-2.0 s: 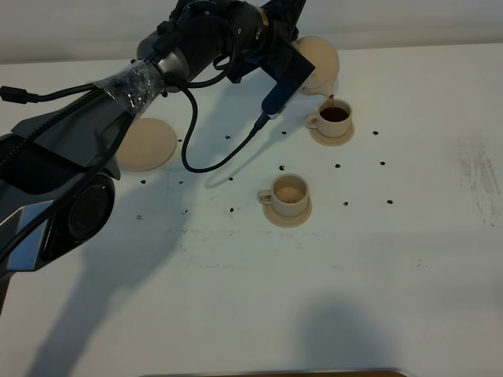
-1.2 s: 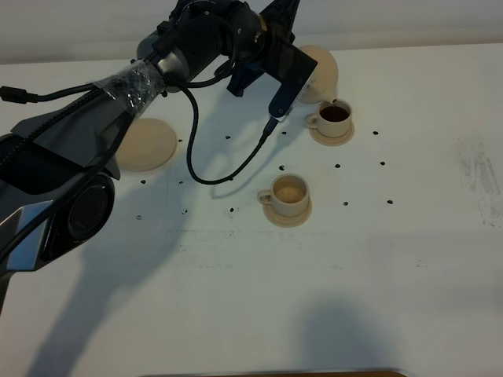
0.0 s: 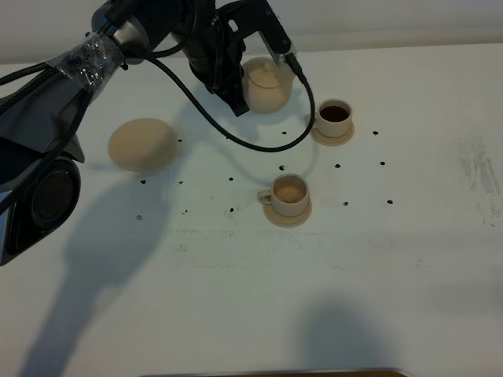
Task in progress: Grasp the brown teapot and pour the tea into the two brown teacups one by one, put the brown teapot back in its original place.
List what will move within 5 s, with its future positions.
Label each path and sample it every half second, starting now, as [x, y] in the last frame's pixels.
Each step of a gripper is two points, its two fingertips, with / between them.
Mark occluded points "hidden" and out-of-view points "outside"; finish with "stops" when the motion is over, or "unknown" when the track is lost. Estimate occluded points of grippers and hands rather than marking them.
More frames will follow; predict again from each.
brown teapot: [266, 85] [270, 114] [270, 126] [278, 112] [280, 92] [248, 117] [237, 149] [241, 156] [252, 146] [258, 143] [262, 142]
black robot gripper: [240, 93]/[237, 85] [246, 123]/[241, 115] [247, 136]/[242, 128] [251, 121]/[246, 113] [251, 100]/[246, 92] [216, 121]/[214, 113] [201, 144]/[203, 136] [206, 146]/[210, 137] [220, 134]/[225, 126] [228, 129]/[233, 121] [234, 127]/[240, 119]

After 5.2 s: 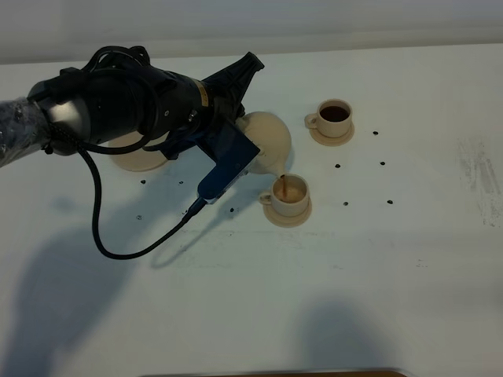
brown teapot: [263, 141] [275, 138] [272, 141] [273, 138] [274, 134] [277, 134] [280, 134] [283, 134] [284, 135] [283, 138] [282, 141]
black robot gripper: [236, 126]/[242, 119] [247, 123]/[254, 115] [246, 124]/[253, 116] [248, 120]/[255, 113] [250, 116]/[257, 109] [253, 115]/[261, 108] [256, 115]/[265, 108] [259, 115]/[268, 108] [260, 116]/[269, 109] [259, 121]/[268, 113] [259, 124]/[267, 117]

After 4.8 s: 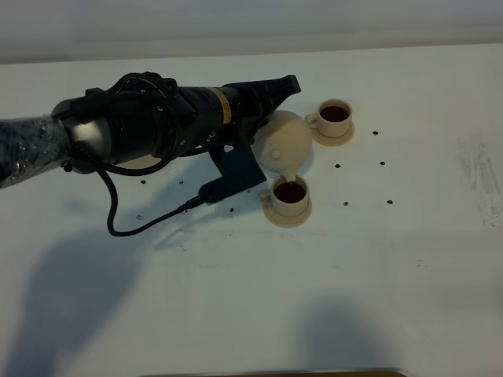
brown teapot: [282, 141] [282, 141] [283, 139] [283, 139] [283, 138] [283, 137] [282, 144] [267, 133] [249, 158] [226, 204] [212, 190]
black robot gripper: [259, 124]/[267, 117] [259, 123]/[267, 116] [259, 123]/[268, 116] [260, 122]/[268, 115] [260, 121]/[269, 114] [260, 120]/[269, 113] [255, 129]/[263, 121] [234, 120]/[240, 112] [208, 156]/[211, 146] [189, 216]/[186, 206] [181, 210]/[176, 202]

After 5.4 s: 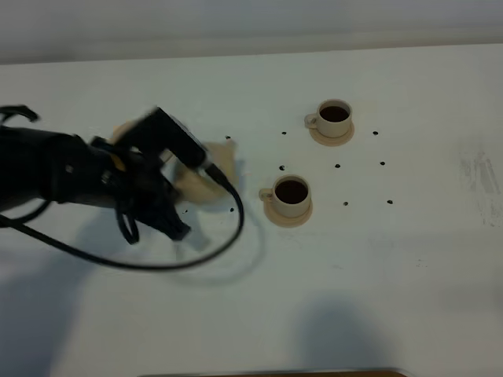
brown teapot: [204, 173] [162, 154] [119, 134] [129, 134] [131, 136] stops
black robot gripper: [177, 199]/[171, 192] [140, 181]/[132, 176] [104, 163]/[94, 159] [115, 160]/[106, 156] [121, 161]/[104, 156] [104, 136]/[83, 131] outside outside outside outside outside

